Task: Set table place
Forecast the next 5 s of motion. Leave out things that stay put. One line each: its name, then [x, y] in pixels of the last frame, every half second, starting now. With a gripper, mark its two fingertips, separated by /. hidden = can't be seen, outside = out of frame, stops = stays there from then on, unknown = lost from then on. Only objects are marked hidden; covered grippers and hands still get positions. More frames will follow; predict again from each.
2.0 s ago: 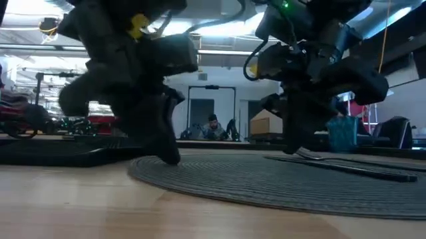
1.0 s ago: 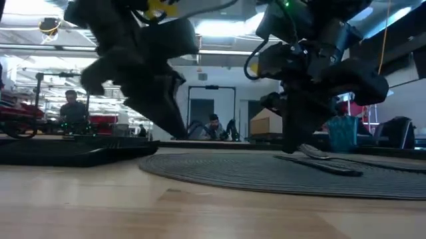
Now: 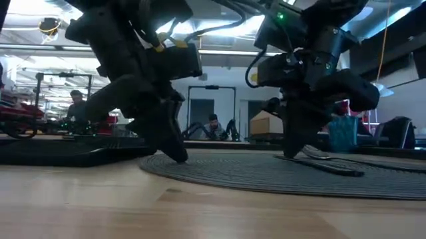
metal table knife: [320, 165] [322, 165] [322, 165] [322, 165] [328, 166] [329, 166] [334, 167] [333, 166] [334, 166] [334, 166] [329, 166]
left gripper: [180, 163]/[186, 159] [182, 162]/[188, 159] [182, 162]/[188, 159] [182, 162]/[187, 159] [181, 162]/[186, 159] [181, 162]/[186, 159] [180, 162]/[185, 159] [178, 162]/[183, 159] [178, 162]/[183, 159] [177, 162]/[183, 159] [172, 152]/[178, 150]
right gripper: [286, 157]/[292, 159] [292, 159]/[298, 161] [298, 158]/[304, 160] [298, 155]/[304, 157] [303, 166]/[311, 167] [309, 167]/[318, 168] [318, 167]/[328, 168] [298, 153]/[305, 155] [275, 155]/[281, 156] [283, 158]/[289, 160] [279, 155]/[285, 157]

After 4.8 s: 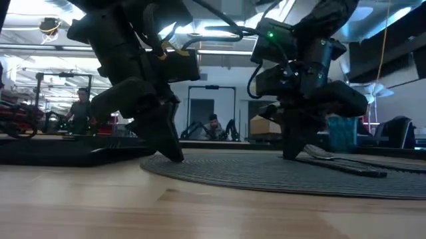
round gray woven placemat: [304, 175] [292, 175] stops
metal table knife: [335, 166] [322, 166] stops
dark teal plate: [106, 141] [106, 141] [106, 141] [106, 141] [104, 137] [104, 139] [114, 137] [126, 133] [147, 116] [186, 102] [214, 112]
left gripper: [177, 162]/[182, 159] [164, 138]/[170, 135] [130, 116]/[134, 114] [119, 129]/[123, 129] [121, 139]/[124, 138] [114, 144]/[117, 141] [112, 143]/[115, 139] [111, 141]/[115, 136] [129, 120]/[133, 115] [155, 107]/[161, 101] [181, 115]/[187, 109]
right gripper: [284, 159]/[291, 160] [272, 150]/[277, 151] [252, 125]/[257, 127] [249, 118]/[255, 120] [248, 117]/[255, 118] [249, 117]/[256, 119] [256, 115]/[264, 117] [264, 114]/[274, 116] [281, 74]/[289, 76] [290, 66]/[297, 67] [293, 66]/[300, 68]

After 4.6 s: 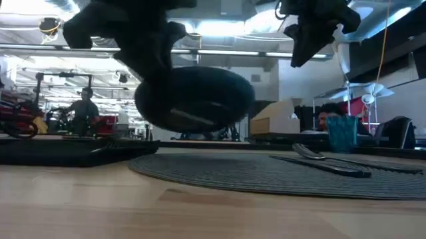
dark teal plate: [194, 100] [218, 115] [225, 114] [223, 127] [218, 137] [218, 146] stops
left gripper: [161, 104]/[167, 98] [186, 118]/[192, 112] [192, 120]/[199, 114] [188, 135]/[195, 127] [175, 144]/[184, 136] [179, 148]/[193, 141] [177, 136]/[191, 130] [180, 124]/[193, 119] [197, 116]/[205, 112] [208, 115]/[212, 112] [200, 129]/[204, 126]
right gripper: [292, 66]/[298, 67] [293, 66]/[300, 68] [293, 66]/[300, 68] [296, 68]/[304, 69] [297, 68]/[304, 69] [298, 69]/[306, 70] [309, 64]/[317, 64] [323, 66]/[331, 66] [341, 79]/[347, 81] [353, 90]/[358, 92] [352, 127]/[357, 129]

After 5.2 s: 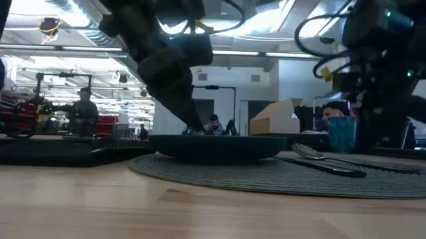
round gray woven placemat: [290, 175] [273, 176] [270, 176] [267, 177] stops
metal table knife: [319, 166] [306, 167] [304, 167] [303, 167] [301, 167] [298, 167] stops
metal spoon: [351, 161] [339, 162] [337, 162] [335, 162] [333, 162] [333, 162] [333, 162] [332, 162] [331, 162] [333, 162] [337, 163]
dark teal plate: [218, 147] [202, 147] [207, 148] [211, 148] [217, 148] [228, 148] [220, 148] [202, 147] stops
left gripper: [198, 131]/[202, 128] [187, 138]/[192, 135] [194, 142]/[200, 139] [201, 147]/[208, 144] [209, 150]/[217, 147] [221, 150]/[229, 148] [217, 150]/[225, 148] [203, 150]/[210, 147] stops
right gripper: [355, 152]/[360, 154] [347, 159]/[355, 161] [346, 159]/[353, 161] [344, 159]/[352, 161] [343, 159]/[351, 161] [343, 159]/[351, 161] [344, 159]/[351, 161] [330, 145]/[336, 148] [309, 144]/[315, 146] [302, 152]/[309, 154] [303, 157]/[311, 159]

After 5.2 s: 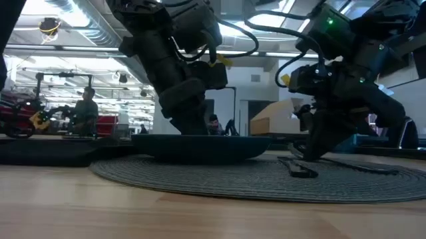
round gray woven placemat: [264, 177] [268, 177] [272, 177] stops
metal table knife: [296, 167] [299, 167] [302, 167] [303, 167] [303, 167] [303, 167] [303, 167] [306, 167] [313, 167] [321, 167] [325, 167]
metal spoon: [338, 163] [344, 163] [351, 163] stops
right gripper: [304, 159]/[311, 161] [305, 149]/[312, 151] [307, 140]/[313, 142] [298, 142]/[305, 144] [290, 151]/[298, 154] [293, 157]/[301, 160] [297, 160]/[306, 162] [287, 159]/[295, 161] [282, 159]/[290, 161] [278, 159]/[284, 161] [277, 160]/[284, 162]

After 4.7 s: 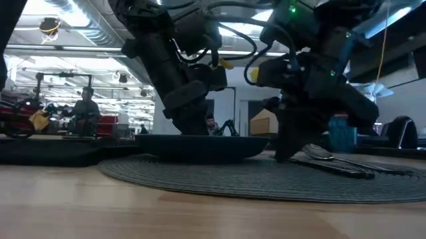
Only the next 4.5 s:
left gripper: [204, 150]/[211, 147] [204, 150]/[211, 147] [203, 150]/[211, 147] [201, 150]/[208, 147] [207, 150]/[215, 147] [206, 150]/[214, 147] [205, 150]/[212, 147] [204, 150]/[212, 147] [206, 149]/[213, 146] [216, 144]/[223, 141]
right gripper: [276, 159]/[282, 161] [278, 160]/[285, 162] [279, 159]/[286, 161] [274, 155]/[280, 157] [271, 145]/[277, 146] [321, 133]/[327, 134] [353, 137]/[359, 138] [364, 152]/[372, 154] stops

